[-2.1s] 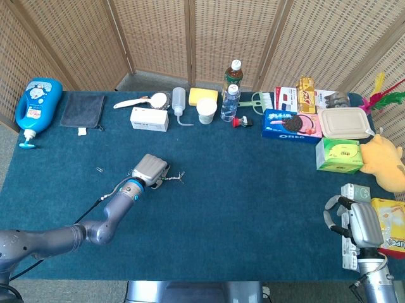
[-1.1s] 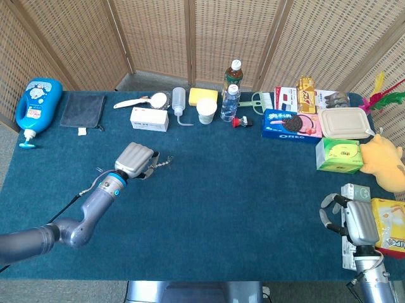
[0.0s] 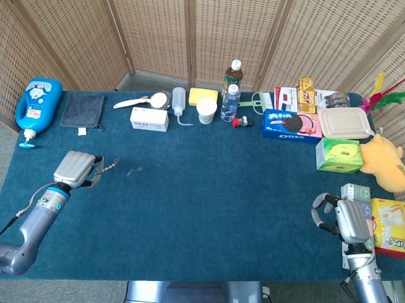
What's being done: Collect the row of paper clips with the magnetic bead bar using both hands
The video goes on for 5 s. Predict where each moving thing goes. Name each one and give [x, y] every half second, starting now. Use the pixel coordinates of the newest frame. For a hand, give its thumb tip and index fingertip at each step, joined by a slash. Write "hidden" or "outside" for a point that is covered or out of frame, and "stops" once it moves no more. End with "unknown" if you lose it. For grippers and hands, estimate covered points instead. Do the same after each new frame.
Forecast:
silver magnetic bead bar: [107, 169] [116, 170] [121, 170] [120, 168] [119, 170] [119, 175] [117, 176] [124, 174] [122, 170] [124, 170] [126, 171]
left robot hand: [100, 172] [109, 174] [116, 174] [115, 172] [112, 174] [113, 179] [111, 180] [118, 177] [116, 174] [118, 174] [120, 175]

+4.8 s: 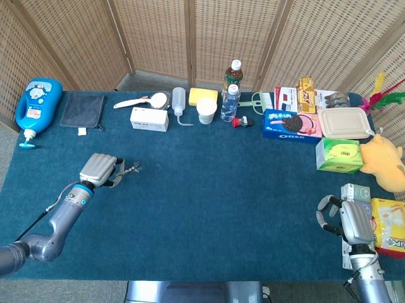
silver magnetic bead bar: [127, 171] [125, 171] [122, 169] [110, 167] [90, 168] [84, 171] [88, 172] [90, 168] [89, 157] [97, 149] [118, 155]
metal paper clip: [136, 170] [135, 169] [132, 167] [121, 164] [100, 166] [94, 168] [98, 169] [101, 165] [99, 154] [107, 146] [127, 148]
metal paper clip: hidden hidden hidden [99, 169] [99, 169] [99, 169] [101, 169] [103, 166] [102, 156] [110, 147] [130, 149]
left robot hand: [121, 175] [120, 175] [116, 173] [104, 171] [84, 173] [79, 175] [84, 176] [85, 173] [83, 163] [92, 154] [114, 156]

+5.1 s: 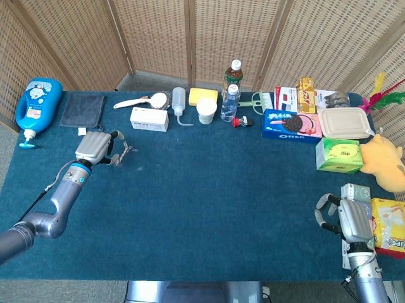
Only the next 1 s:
left robot hand: [118, 156] [109, 158] [65, 189]
right robot hand: [316, 210]/[318, 207] [316, 205]/[318, 201] [316, 201]/[320, 169]

